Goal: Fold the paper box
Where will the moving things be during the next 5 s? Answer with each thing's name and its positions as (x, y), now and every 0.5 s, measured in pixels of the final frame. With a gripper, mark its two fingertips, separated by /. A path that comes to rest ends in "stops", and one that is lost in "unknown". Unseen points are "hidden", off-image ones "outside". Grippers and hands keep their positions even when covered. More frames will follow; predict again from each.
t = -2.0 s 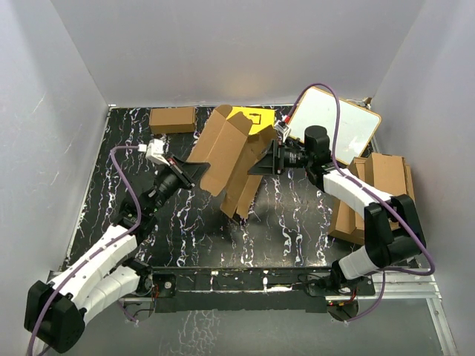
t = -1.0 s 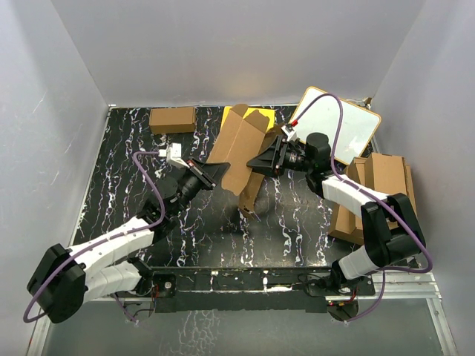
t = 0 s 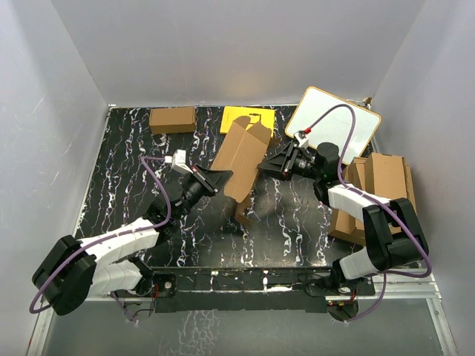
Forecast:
unfolded brown cardboard box: (240, 162) (246, 171) (245, 173) (240, 167) (232, 153) (231, 145) (233, 137) (235, 128) (235, 125) (235, 132) (235, 142)
robot's left gripper: (232, 171)/(232, 171) (235, 177)/(236, 177) (237, 179)/(237, 179) (234, 180)/(234, 180) (205, 154)/(205, 154) (210, 154)/(210, 154) (208, 146)/(208, 146) (205, 140)/(205, 140) (204, 138)/(204, 138) (205, 142)/(205, 142) (207, 155)/(207, 155)
robot's right gripper: (258, 165)/(259, 168) (262, 163)/(264, 167) (262, 166)/(263, 168) (262, 164)/(264, 166) (268, 181)/(273, 170) (268, 180)/(276, 176) (269, 172)/(274, 170) (270, 163)/(271, 163) (270, 156)/(270, 158) (270, 154)/(270, 154) (272, 160)/(272, 160)

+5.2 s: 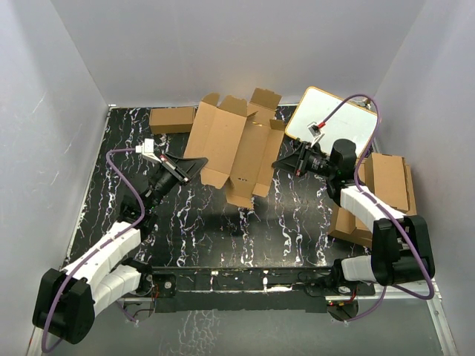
unfolded brown cardboard box: (235, 147) (233, 162) (232, 179) (232, 176) (239, 178) (245, 188) (245, 191) (246, 190) (246, 191) (239, 185) (233, 177)
robot's left gripper: (207, 158)/(207, 158) (207, 181)/(208, 180) (206, 189)/(207, 189) (206, 184)/(206, 184) (208, 180)/(209, 181) (210, 186)/(211, 187) (212, 187)/(212, 189) (211, 186)/(211, 188) (210, 185)/(211, 187) (206, 187)/(206, 188) (199, 182)/(199, 183)
robot's right gripper: (273, 163)/(273, 163) (271, 171)/(272, 171) (267, 179)/(272, 178) (268, 172)/(271, 155) (274, 149)/(275, 130) (281, 169)/(279, 151) (275, 181)/(271, 163) (268, 185)/(265, 175) (265, 181)/(265, 180) (276, 182)/(273, 160) (306, 148)/(315, 130)

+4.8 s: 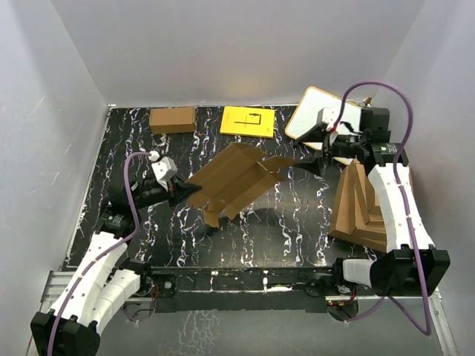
unfolded brown cardboard box: (234, 180) (232, 169) (236, 168) (237, 168) (238, 168) (238, 166) (237, 163) (240, 164) (239, 164) (238, 162) (230, 154)
robot's left gripper: (202, 185)/(202, 186) (197, 181)/(198, 182) (199, 181)/(199, 182) (200, 180)/(200, 181) (202, 181)/(203, 182) (202, 179)/(203, 180) (201, 178)/(202, 179) (202, 179)/(202, 180) (201, 178)/(202, 179) (202, 177)/(202, 178) (199, 171)/(199, 172)
robot's right gripper: (292, 163)/(297, 140) (303, 149)/(313, 141) (293, 153)/(298, 148) (289, 158)/(291, 152) (285, 159)/(286, 152) (287, 165)/(286, 154) (306, 151)/(309, 140) (299, 144)/(300, 140) (288, 153)/(289, 149) (287, 153)/(287, 153) (302, 154)/(306, 144)

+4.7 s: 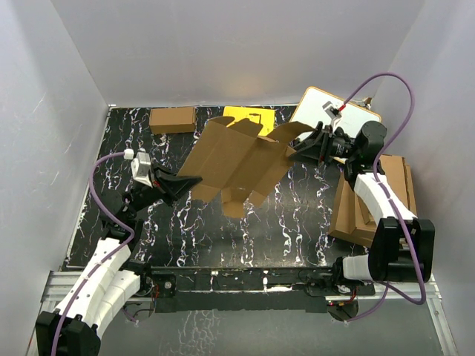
unfolded brown cardboard box: (238, 160) (223, 148) (230, 128) (231, 127) (233, 127) (232, 133) (233, 160) (231, 180) (231, 185) (233, 183) (232, 187)
robot's left gripper: (201, 175)/(201, 176) (197, 168)/(198, 168) (190, 154)/(190, 155) (190, 148)/(190, 149) (193, 152)/(193, 152) (201, 157)/(201, 157) (205, 177)/(206, 177) (205, 191)/(205, 191) (207, 193)/(207, 193) (206, 187)/(206, 187) (201, 185)/(201, 185)
robot's right gripper: (289, 156)/(289, 151) (302, 150)/(307, 144) (286, 144)/(288, 140) (279, 147)/(279, 139) (278, 144)/(278, 140) (272, 141)/(272, 140) (267, 170)/(268, 170) (261, 186)/(266, 186) (254, 192)/(258, 192) (257, 199)/(264, 194) (278, 184)/(285, 168)

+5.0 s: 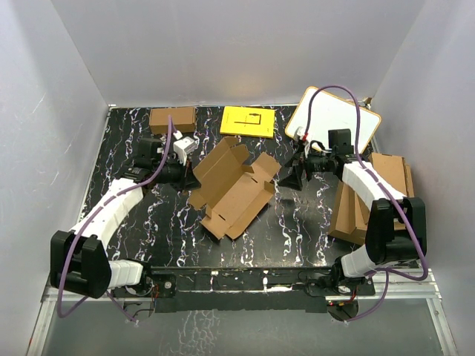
unfolded brown cardboard box: (232, 188) (237, 188) (243, 188) (247, 188) (250, 188) (250, 188) (250, 187) (247, 187) (239, 192) (236, 195) (235, 194)
robot's left gripper: (201, 185)/(201, 185) (206, 184)/(206, 185) (210, 185)/(210, 186) (211, 183)/(212, 184) (212, 182)/(218, 190) (213, 172)/(216, 178) (216, 176)/(217, 178) (216, 176)/(216, 177) (209, 179)/(209, 180) stops
robot's right gripper: (277, 182)/(284, 165) (264, 182)/(265, 160) (254, 163)/(255, 148) (251, 161)/(251, 160) (261, 165)/(260, 164) (261, 165)/(261, 165) (261, 165)/(261, 164) (262, 168)/(260, 161) (284, 168)/(291, 151) (279, 180)/(285, 165) (279, 181)/(279, 180)

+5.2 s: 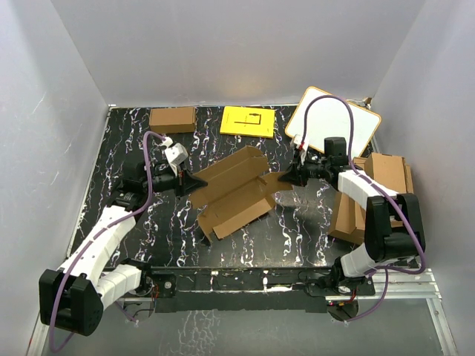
unfolded brown cardboard box: (235, 193) (229, 181) (226, 184) (226, 190) (227, 192) stops
robot's left gripper: (207, 182)/(208, 183) (207, 172)/(208, 173) (207, 175)/(208, 175) (208, 181)/(209, 182) (210, 187)/(210, 188) (212, 189)/(212, 190) stops
robot's right gripper: (278, 178)/(278, 177) (269, 173)/(270, 172) (264, 176)/(265, 176) (263, 183)/(264, 182) (265, 193)/(266, 191) (263, 202)/(264, 196) (269, 200)/(271, 184) (279, 194)/(280, 177) (273, 177)/(274, 175) (267, 192)/(268, 186) (262, 200)/(262, 192)

